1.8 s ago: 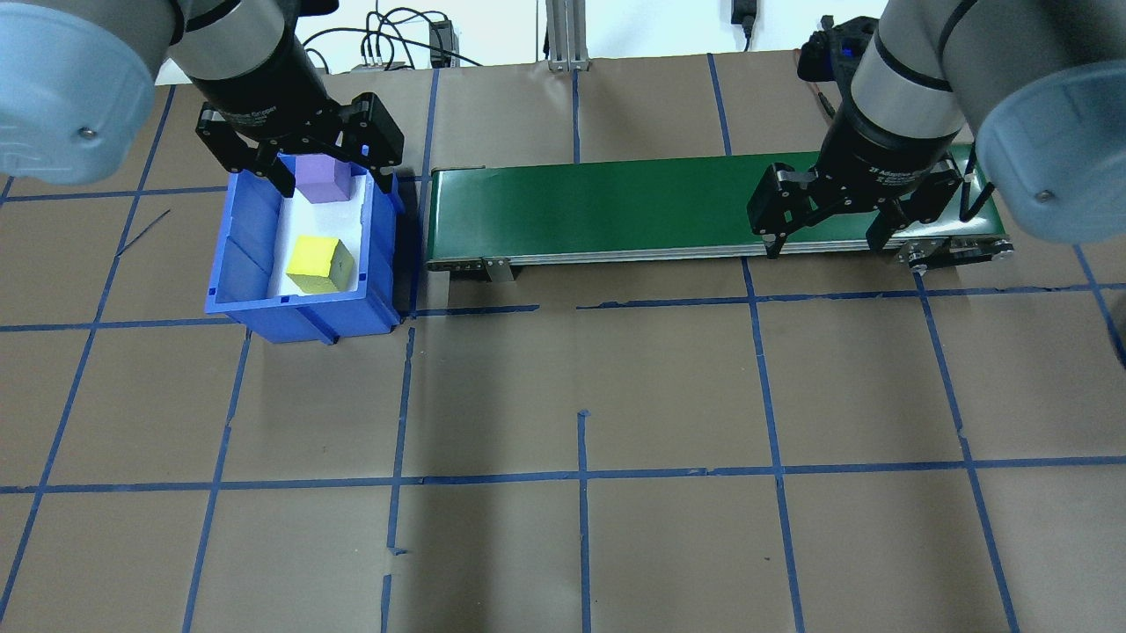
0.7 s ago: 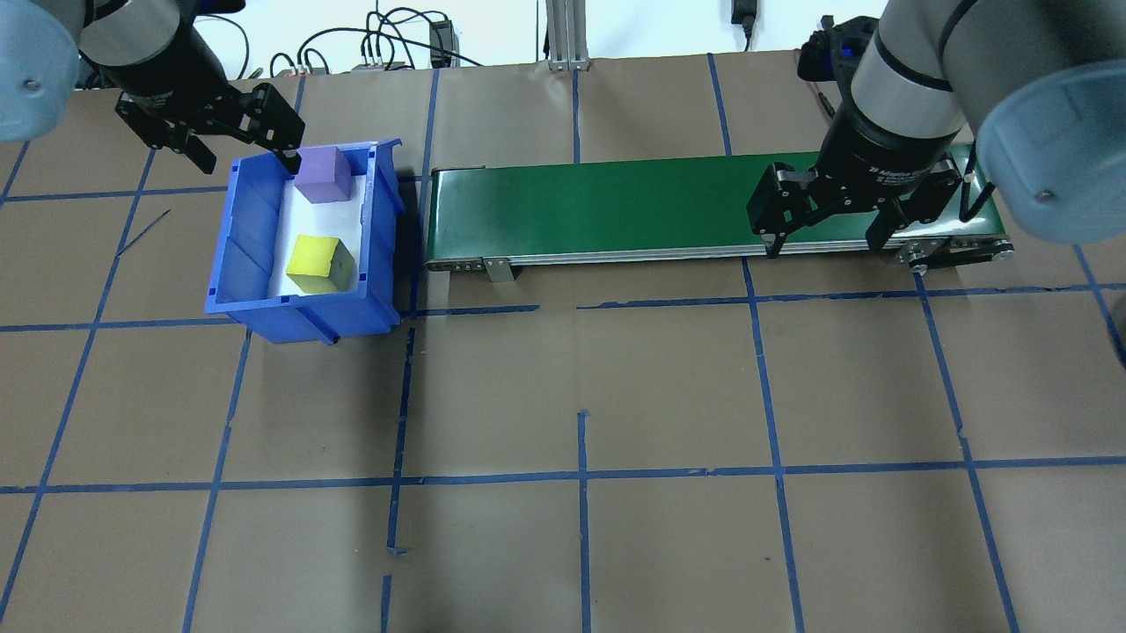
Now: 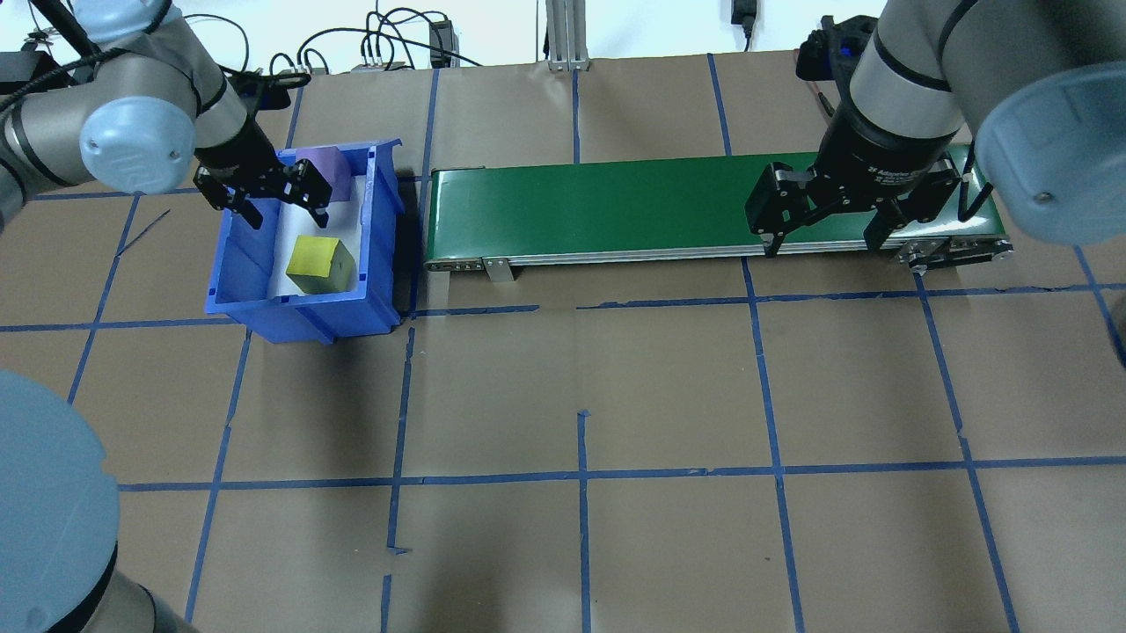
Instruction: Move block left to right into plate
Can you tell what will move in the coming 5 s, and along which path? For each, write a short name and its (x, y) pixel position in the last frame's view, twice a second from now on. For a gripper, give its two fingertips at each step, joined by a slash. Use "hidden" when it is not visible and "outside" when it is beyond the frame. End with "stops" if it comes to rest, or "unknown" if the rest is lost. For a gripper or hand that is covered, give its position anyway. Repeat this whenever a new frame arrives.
yellow block: (320, 265) (318, 265) (315, 261) (309, 202) (372, 160) (449, 183) (467, 201) (488, 204) (512, 202) (535, 201) (558, 200)
robot's left gripper: (263, 223)/(323, 222) (301, 272)/(338, 271) (308, 269)/(333, 268) (288, 201)/(316, 201) (368, 160)/(399, 163) (442, 186)/(475, 190) (435, 196)/(497, 202) (436, 175)/(500, 178) (405, 132)/(475, 132) (311, 115)/(378, 114) (281, 136)/(341, 137)
robot's right gripper: (770, 249)/(865, 244) (769, 250)/(864, 244) (769, 250)/(863, 244) (768, 249)/(863, 244) (768, 248)/(863, 243) (770, 248)/(864, 243) (771, 248)/(865, 243) (783, 235)/(878, 227) (832, 192)/(925, 179) (864, 200)/(938, 183) (869, 186)/(929, 164)

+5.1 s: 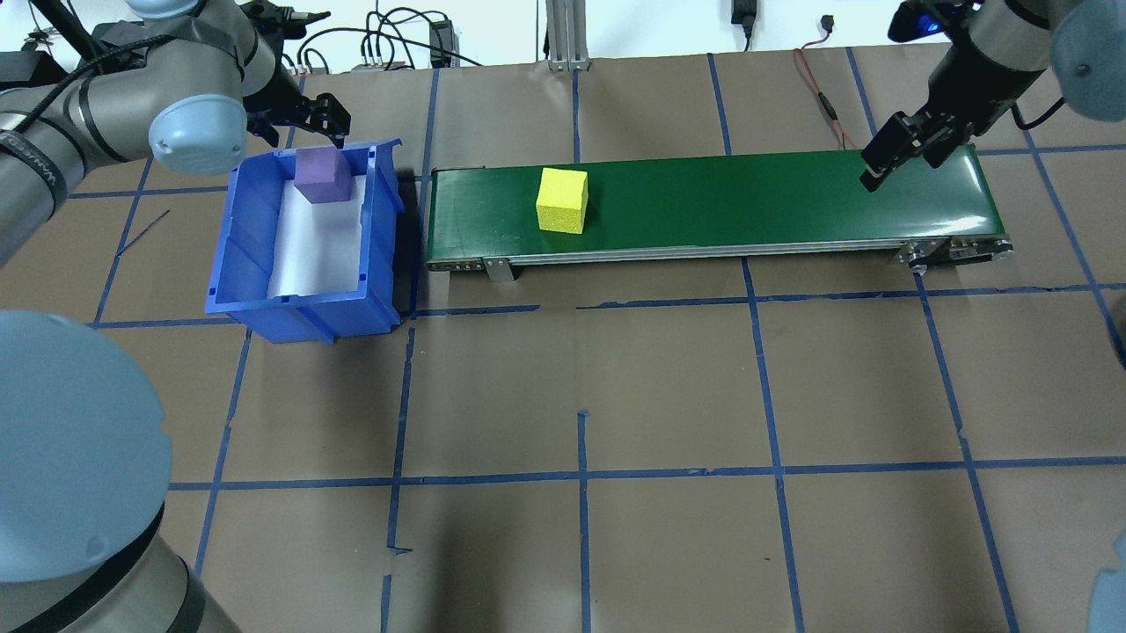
yellow block: (563, 200) (587, 199) (612, 198) (637, 196) (661, 195) (684, 195) (708, 193) (733, 193) (757, 191) (781, 190) (805, 189)
purple block: (324, 176) (324, 176) (324, 176) (324, 176) (319, 171) (306, 159) (340, 155) (417, 171) (460, 197) (479, 202) (500, 200)
robot's left gripper: (281, 141)/(339, 143) (288, 159)/(341, 161) (294, 161)/(346, 163) (305, 170)/(345, 171) (306, 171)/(343, 172) (287, 153)/(328, 149) (314, 145)/(359, 141) (415, 171)/(455, 170) (433, 190)/(489, 194) (435, 185)/(496, 188) (444, 146)/(512, 139)
robot's right gripper: (868, 185)/(928, 164) (857, 181)/(919, 172) (831, 158)/(894, 172) (816, 138)/(873, 160) (837, 142)/(890, 167) (846, 165)/(898, 191) stops

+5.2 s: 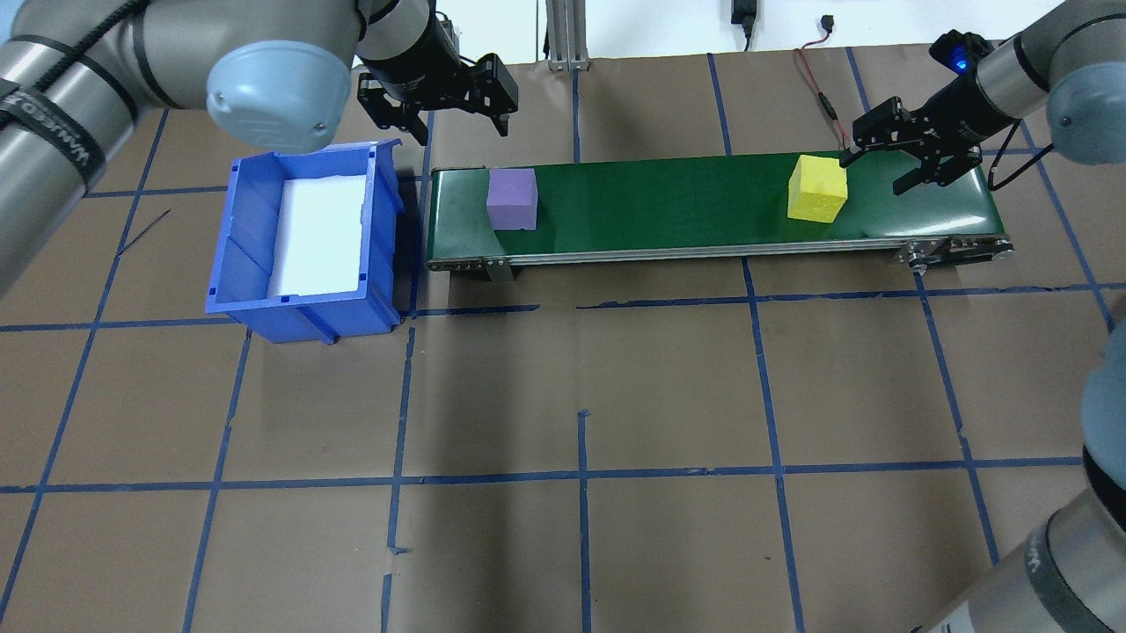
yellow block: (816, 188) (840, 188) (865, 187) (881, 190) (926, 188) (1073, 211) hidden hidden hidden hidden hidden
purple block: (512, 199) (534, 197) (558, 197) (581, 195) (606, 195) (629, 193) (652, 192) (675, 191) (699, 190) (723, 189) (746, 188)
robot's left gripper: (429, 140)/(502, 131) (369, 168)/(453, 166) (325, 212)/(412, 213) (280, 224)/(371, 221) (274, 214)/(365, 210) stops
robot's right gripper: (842, 163)/(892, 189) (839, 166)/(889, 193) (841, 159)/(891, 185) (860, 193)/(876, 199) (893, 190)/(907, 194) (1054, 230)/(1071, 228) outside outside outside outside outside

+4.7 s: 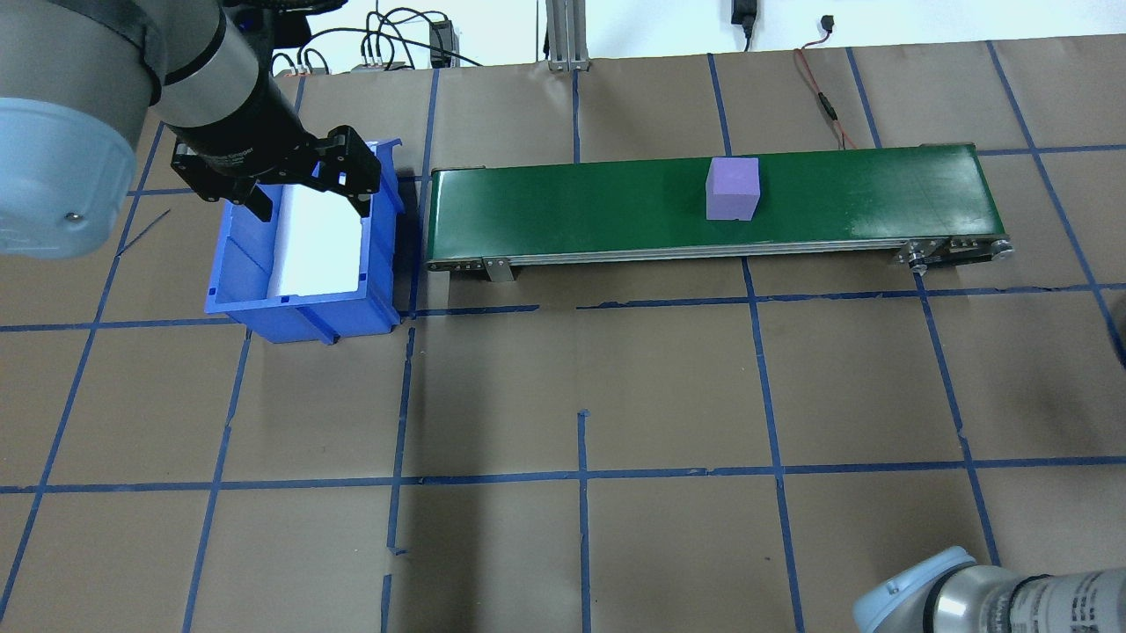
purple block: (732, 188) (756, 188) (780, 187) (805, 186) (830, 184) (849, 184) (861, 188) (892, 184) (1032, 205) hidden hidden
robot's right gripper: outside outside (950, 161)/(1010, 175) (846, 136)/(900, 168) (825, 141)/(874, 175) (819, 153)/(867, 185) (836, 200)/(856, 209) (866, 192)/(888, 199) (996, 209)/(1020, 209) outside outside

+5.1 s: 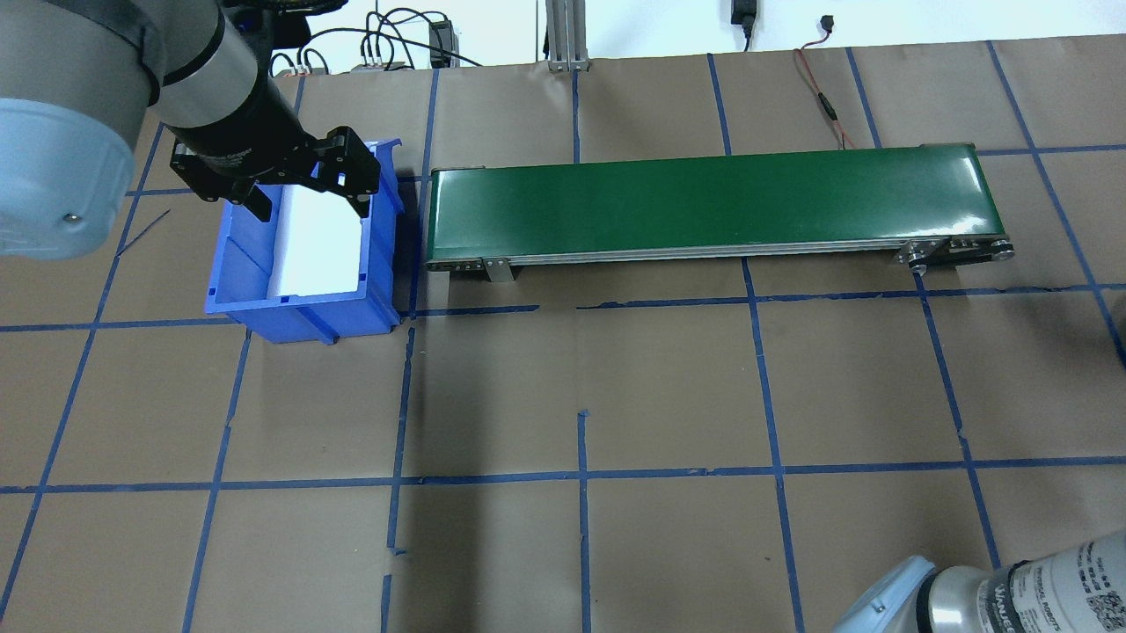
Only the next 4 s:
robot's right gripper: outside outside outside (924, 249)/(1008, 242) (762, 262)/(859, 246) (773, 222)/(871, 211) (786, 215)/(884, 206) (795, 217)/(896, 207) (794, 222)/(896, 212)

